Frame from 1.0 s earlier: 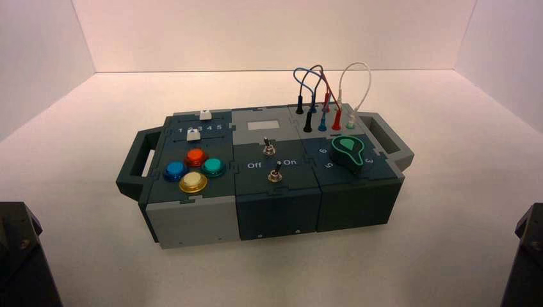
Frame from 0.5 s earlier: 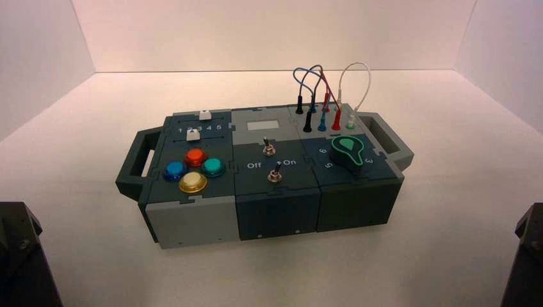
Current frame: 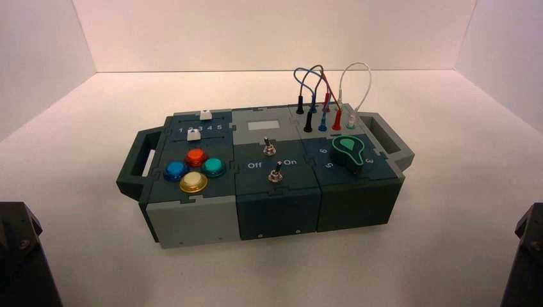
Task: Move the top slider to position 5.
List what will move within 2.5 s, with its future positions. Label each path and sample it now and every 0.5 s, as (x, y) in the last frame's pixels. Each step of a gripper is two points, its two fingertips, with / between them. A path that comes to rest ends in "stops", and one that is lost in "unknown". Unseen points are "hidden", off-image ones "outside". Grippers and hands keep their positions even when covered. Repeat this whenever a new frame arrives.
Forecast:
robot's left gripper: outside outside (171, 72)/(171, 72) (199, 111)/(199, 111) (202, 112)/(202, 112) (204, 118)/(204, 118)
robot's right gripper: outside outside (340, 36)/(341, 36) (334, 39)/(335, 39) (333, 39)/(334, 39) (331, 44)/(332, 44)

